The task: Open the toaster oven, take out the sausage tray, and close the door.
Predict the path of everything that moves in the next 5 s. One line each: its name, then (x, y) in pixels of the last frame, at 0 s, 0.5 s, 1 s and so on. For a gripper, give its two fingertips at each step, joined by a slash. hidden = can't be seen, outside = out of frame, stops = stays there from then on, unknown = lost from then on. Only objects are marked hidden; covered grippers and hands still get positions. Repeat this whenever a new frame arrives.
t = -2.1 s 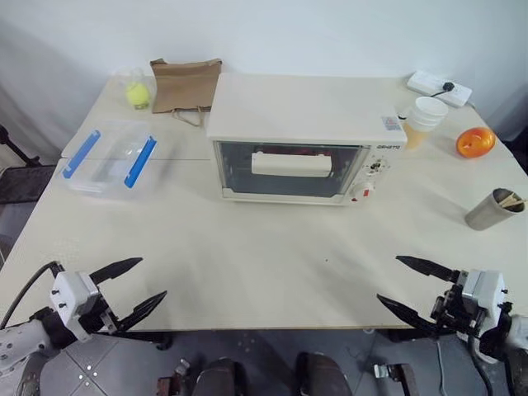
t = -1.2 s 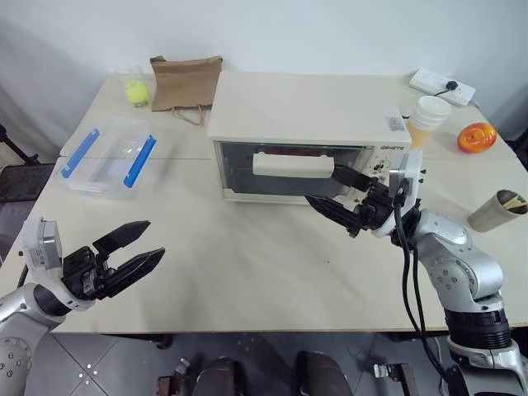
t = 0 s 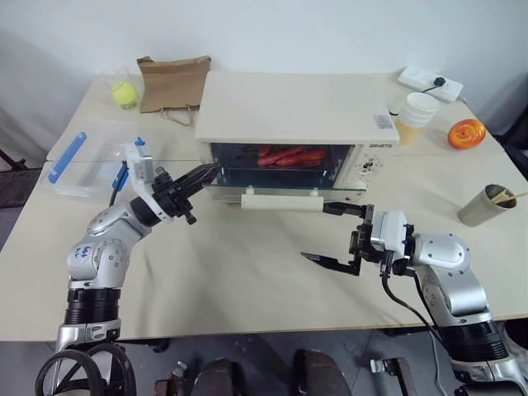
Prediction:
glass toaster oven door: (280, 192) (286, 216) (280, 226) (277, 229) (273, 232) stops
metal baking tray: (278, 152) (287, 152) (281, 151) (279, 151) (276, 151) (274, 151) (272, 150) (270, 150) (271, 153) (268, 167) (272, 189)
red sausage: (267, 148) (276, 147) (270, 147) (267, 147) (264, 147) (259, 146) (253, 145) (248, 144) (248, 145) (251, 156) (259, 180)
red sausage: (280, 155) (290, 155) (284, 155) (280, 155) (277, 154) (271, 152) (264, 149) (257, 146) (257, 148) (258, 162) (265, 187)
red sausage: (300, 158) (310, 158) (304, 157) (301, 157) (298, 157) (293, 155) (289, 154) (284, 152) (285, 156) (287, 172) (294, 198)
red-orange apple: (466, 134) (479, 140) (471, 136) (468, 134) (464, 131) (461, 127) (460, 122) (459, 117) (461, 107) (445, 99) (430, 99)
left gripper: (219, 164)/(220, 168) (236, 196)/(238, 200) (226, 209)/(232, 218) (211, 209)/(224, 226) (196, 210)/(215, 234) (196, 210)/(215, 234) (195, 209)/(214, 233) (194, 208)/(214, 233) (207, 186)/(225, 212) (214, 159)/(231, 184) (209, 168)/(227, 191)
right gripper: (318, 207)/(300, 253) (385, 242)/(366, 281) (379, 215)/(363, 244) (338, 188)/(331, 204) (297, 160)/(299, 165) (292, 161)/(293, 166) (287, 161)/(288, 166) (282, 162)/(283, 166) (283, 165)/(284, 170) (283, 183)/(284, 187) (292, 211)/(293, 215)

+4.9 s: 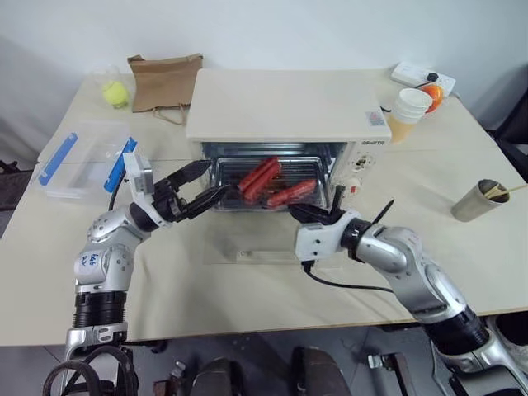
glass toaster oven door: (269, 233) (276, 231) (275, 231) (275, 231) (276, 231) (271, 231) (274, 231) (274, 229) (277, 213) (279, 183) (281, 171)
metal baking tray: (269, 183) (285, 215) (282, 210) (270, 214) (267, 221) (210, 248) (142, 257) (113, 237) (121, 226) (127, 227) (157, 235)
red sausage: (257, 174) (267, 204) (262, 199) (250, 203) (247, 215) (189, 244) (113, 272) (92, 258) (104, 245) (109, 245) (135, 249)
red sausage: (262, 181) (274, 211) (269, 207) (257, 212) (257, 223) (200, 249) (127, 272) (105, 255) (116, 243) (122, 243) (146, 249)
red sausage: (292, 193) (304, 218) (302, 215) (295, 218) (290, 223) (234, 242) (153, 268) (129, 253) (138, 242) (144, 243) (167, 255)
left gripper: (212, 162)/(231, 186) (197, 194)/(213, 212) (222, 206)/(219, 213) (232, 210)/(230, 216) (232, 223)/(230, 228) (175, 258)/(176, 263) (107, 283)/(110, 287) (88, 268)/(93, 271) (100, 253)/(104, 256) (105, 253)/(109, 256) (130, 256)/(133, 259)
right gripper: (288, 205)/(290, 210) (306, 233)/(309, 238) (304, 230)/(307, 236) (295, 233)/(299, 238) (297, 225)/(299, 245) (351, 210)/(338, 242) (363, 227)/(356, 246) (351, 239)/(349, 243) (328, 226)/(327, 230) (331, 192)/(329, 195) (347, 199)/(344, 213)

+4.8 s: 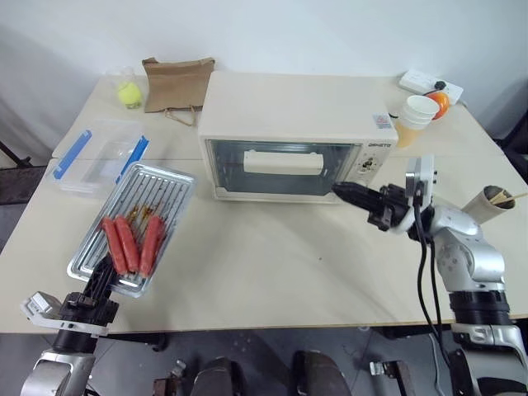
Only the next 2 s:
glass toaster oven door: (280, 171) (282, 171) (289, 172) (315, 173) (329, 174)
metal baking tray: (134, 228) (192, 247) (249, 263) (284, 263) (301, 261)
red sausage: (115, 246) (166, 254) (217, 260) (255, 255) (276, 254)
red sausage: (127, 243) (175, 257) (224, 267) (260, 263) (280, 262)
red sausage: (150, 246) (192, 268) (235, 286) (267, 283) (285, 280)
red-orange apple: (434, 105) (436, 104) (446, 107) (476, 117) (490, 120)
left gripper: (110, 254)/(114, 257) (159, 259)/(161, 263) (210, 261)/(209, 266) (250, 253)/(248, 258) (272, 248)/(268, 254)
right gripper: (333, 185)/(332, 188) (367, 221)/(363, 250) (397, 252)/(390, 301) (405, 256)/(395, 305) (405, 256)/(395, 305)

